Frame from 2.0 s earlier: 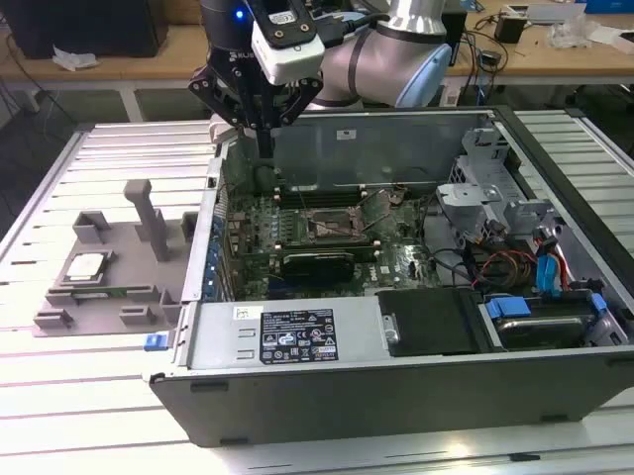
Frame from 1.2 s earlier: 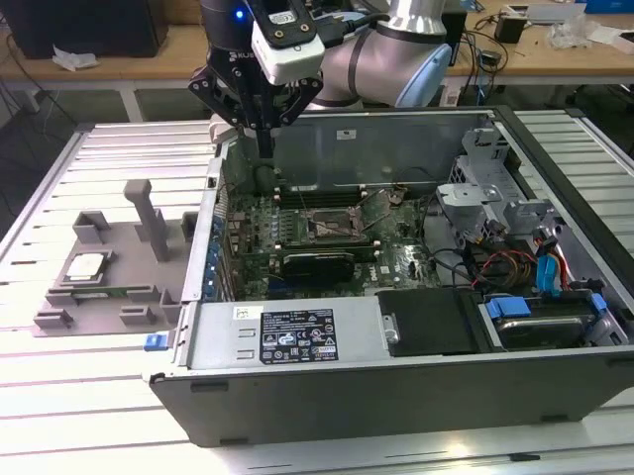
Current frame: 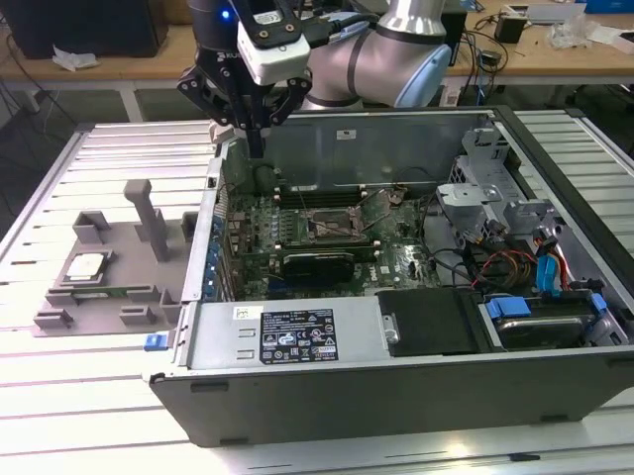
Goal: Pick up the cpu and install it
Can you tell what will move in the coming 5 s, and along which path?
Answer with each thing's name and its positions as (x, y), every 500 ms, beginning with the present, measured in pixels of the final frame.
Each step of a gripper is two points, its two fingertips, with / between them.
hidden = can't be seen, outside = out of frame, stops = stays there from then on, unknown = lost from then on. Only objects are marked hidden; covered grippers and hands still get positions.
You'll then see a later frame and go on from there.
gripper: (260, 154)/(260, 154) (252, 154)/(251, 154) (243, 154)/(242, 154) (232, 154)/(232, 154) (224, 154)/(223, 154) (218, 154)/(217, 154) (212, 153)/(211, 153) (202, 152)/(202, 152) (193, 151)/(192, 151) (183, 150)/(183, 150) (173, 149)/(173, 149)

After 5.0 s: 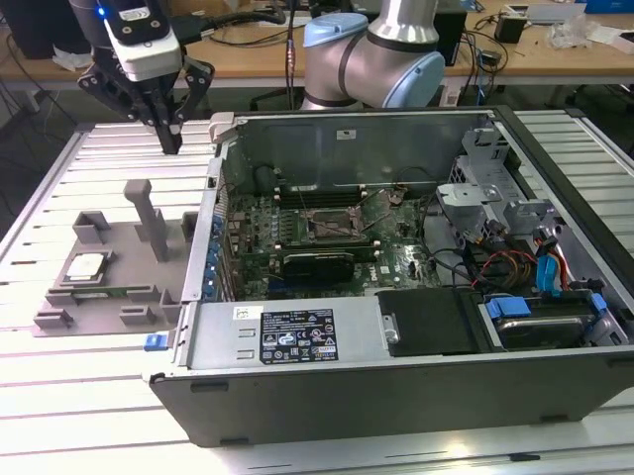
gripper: (173, 149)/(173, 149) (158, 147)/(157, 147) (143, 146)/(142, 146) (130, 145)/(129, 145) (117, 144)/(117, 144) (107, 145)/(106, 145) (93, 149)/(93, 149) (86, 151)/(85, 151) (80, 154)/(80, 154) (75, 157)/(74, 157) (74, 163)/(74, 163)

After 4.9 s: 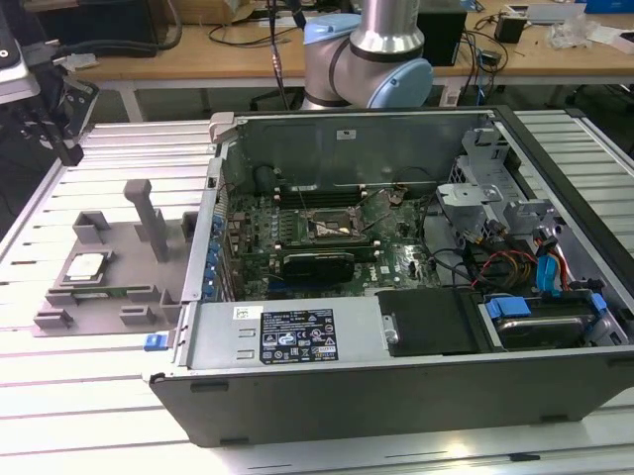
gripper: (73, 161)/(73, 161) (77, 170)/(76, 170) (76, 178)/(76, 178) (76, 186)/(75, 186) (76, 189)/(76, 189) (77, 190)/(76, 190) (76, 190)/(76, 190) (75, 192)/(75, 192) (74, 196)/(73, 196) (75, 203)/(75, 203) (73, 210)/(73, 210)

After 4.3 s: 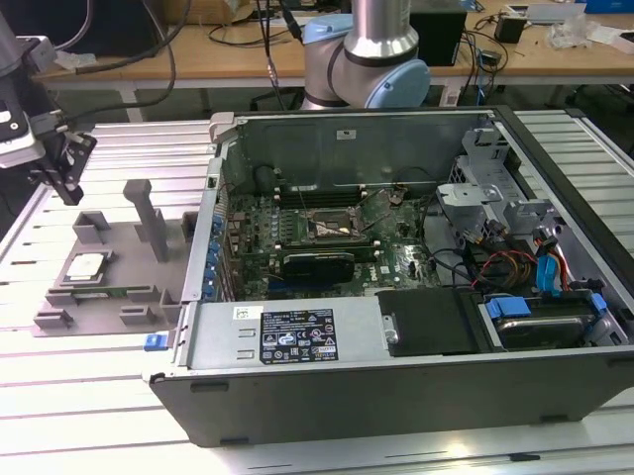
gripper: (74, 200)/(74, 200) (74, 208)/(74, 208) (71, 215)/(71, 215) (72, 225)/(71, 225) (75, 233)/(75, 233) (78, 239)/(77, 239) (79, 244)/(78, 244) (80, 251)/(79, 251) (81, 256)/(81, 256) (82, 260)/(82, 260) (83, 261)/(82, 261)

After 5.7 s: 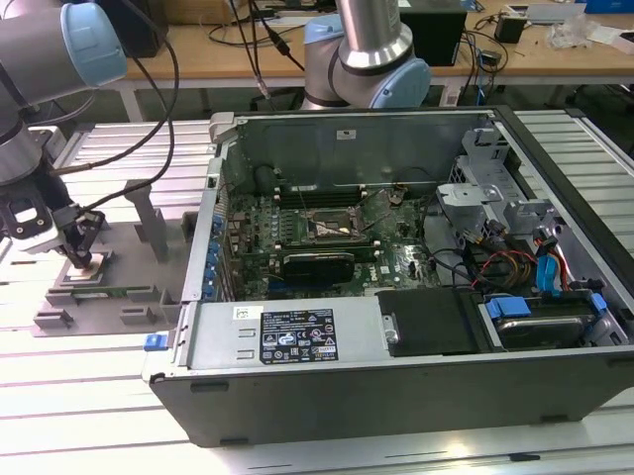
gripper: (83, 262)/(82, 262) (91, 261)/(74, 262) (97, 260)/(66, 261) stops

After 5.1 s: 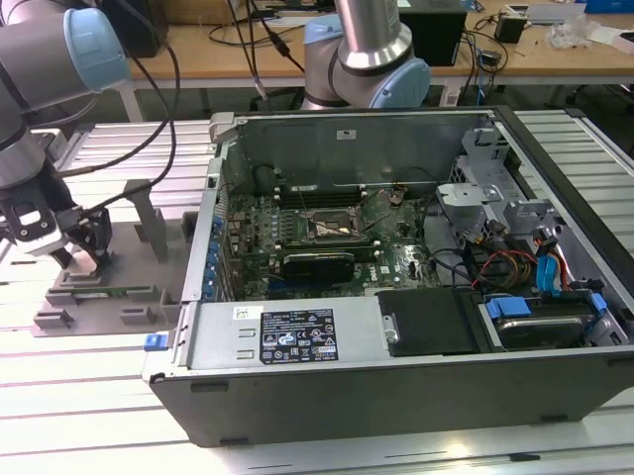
silver square CPU: (82, 262) (78, 257) (75, 251) (71, 246) (67, 241) (63, 234) (58, 227) (54, 219) (50, 212) (44, 203) (39, 194)
gripper: (100, 261)/(69, 262) (96, 255)/(65, 256) (93, 250)/(61, 251) (90, 244)/(57, 245) (86, 237)/(53, 239) (82, 230)/(49, 231) (79, 223)/(44, 224) (73, 212)/(38, 213) (70, 207)/(34, 208) (66, 199)/(30, 201) (62, 190)/(25, 191)

